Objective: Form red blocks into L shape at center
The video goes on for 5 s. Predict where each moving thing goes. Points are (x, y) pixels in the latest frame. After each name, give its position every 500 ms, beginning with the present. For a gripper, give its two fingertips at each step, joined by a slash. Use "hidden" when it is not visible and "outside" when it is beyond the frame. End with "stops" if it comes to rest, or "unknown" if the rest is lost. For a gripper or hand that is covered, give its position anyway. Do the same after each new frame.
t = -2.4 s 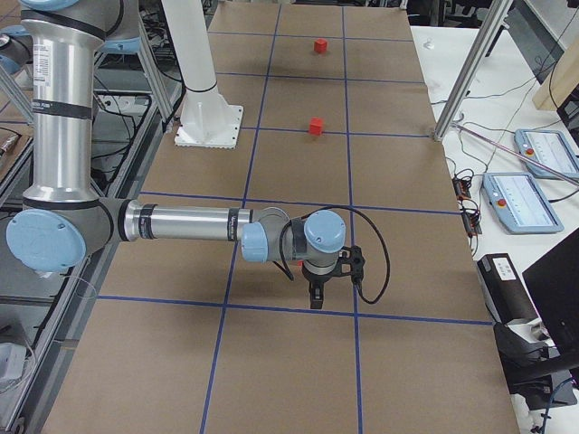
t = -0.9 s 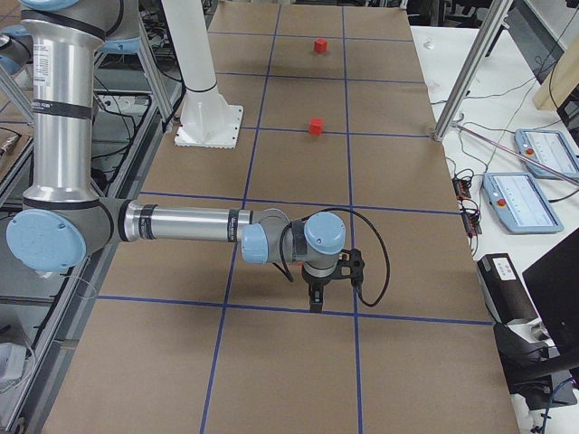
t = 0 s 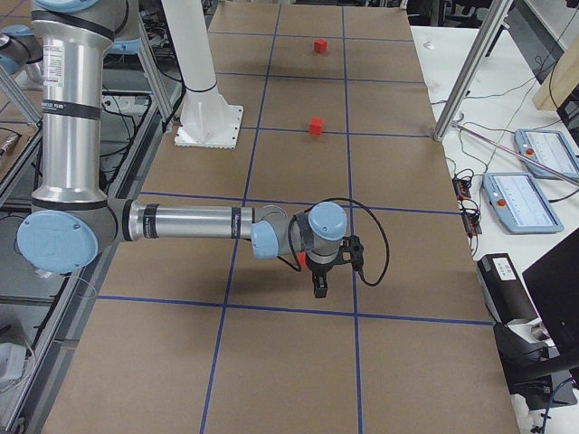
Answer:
red cube: (305, 258) (305, 258) (305, 258) (305, 258) (305, 259) (306, 231) (307, 202) (308, 173) (304, 149) (300, 125) (299, 117)
robot's right gripper: (314, 263)/(317, 291) (318, 245)/(319, 271) (312, 240)/(314, 265) (309, 244)/(310, 269) (305, 243)/(306, 267) (305, 247)/(306, 261) (310, 221)/(311, 234) (308, 165)/(307, 177) (298, 116)/(297, 125) (298, 108)/(297, 116) (300, 115)/(299, 123)

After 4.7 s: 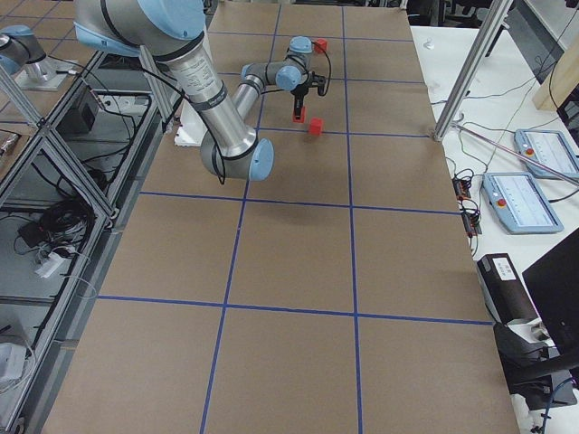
red cube: (299, 115) (300, 119) (302, 121) (303, 123) stops
robot's right gripper: (299, 111)/(298, 119) (301, 116)/(300, 124) (302, 117)/(302, 125) (304, 119)/(304, 127) stops

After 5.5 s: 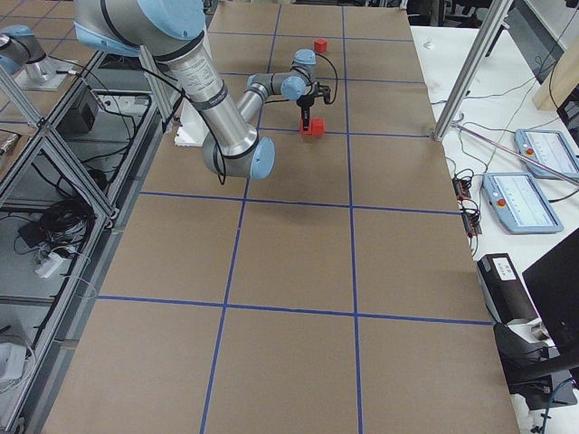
robot's left gripper: outside outside outside outside outside outside outside outside (321, 12)/(328, 18) (317, 29)/(326, 36) (316, 33)/(326, 40)
robot's right gripper: (305, 123)/(305, 130) (305, 122)/(306, 130) (306, 122)/(306, 130) (306, 123)/(306, 130) (306, 123)/(306, 131) (305, 122)/(306, 132) (305, 119)/(307, 131) (306, 118)/(307, 132) (314, 129)/(313, 146) (327, 156)/(324, 173) (332, 164)/(328, 182)

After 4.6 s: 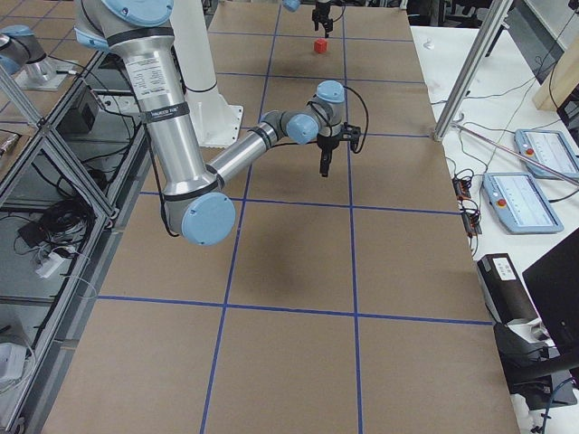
red cube: (320, 46) (320, 46) (321, 46) (323, 48) (325, 49) (327, 54) (326, 77) (325, 96) (324, 107) stops
robot's left gripper: (317, 30)/(326, 37) (316, 34)/(326, 40) (318, 38)/(328, 45) (317, 42)/(325, 48) (319, 46)/(324, 50) (325, 53)/(332, 56) (320, 78)/(330, 81) (319, 97)/(330, 100) (317, 110)/(328, 113) stops
robot's right gripper: (329, 159)/(325, 176) (332, 164)/(328, 182) (333, 165)/(329, 183) (334, 165)/(330, 183) (336, 166)/(332, 184) (339, 178)/(336, 197) (342, 192)/(339, 211) stops

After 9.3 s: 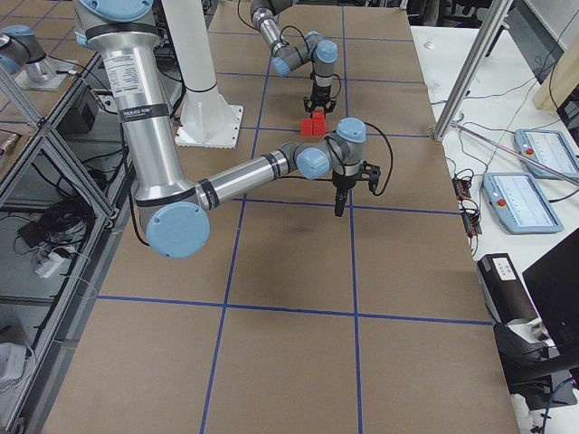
robot's left gripper: (312, 118)/(323, 119) (312, 118)/(323, 119) (312, 119)/(323, 119) (312, 119)/(323, 119) (309, 117)/(328, 118) (310, 116)/(329, 117) (307, 105)/(327, 106) (294, 72)/(312, 77) (308, 37)/(319, 44) (330, 5)/(331, 13) outside
robot's right gripper: (342, 195)/(338, 215) (342, 195)/(338, 215) (342, 195)/(338, 215) (342, 195)/(338, 214) (342, 194)/(339, 214) (342, 194)/(339, 214) (342, 194)/(339, 214) (344, 192)/(340, 212) (345, 204)/(341, 227) (344, 224)/(341, 250) (335, 245)/(332, 275)

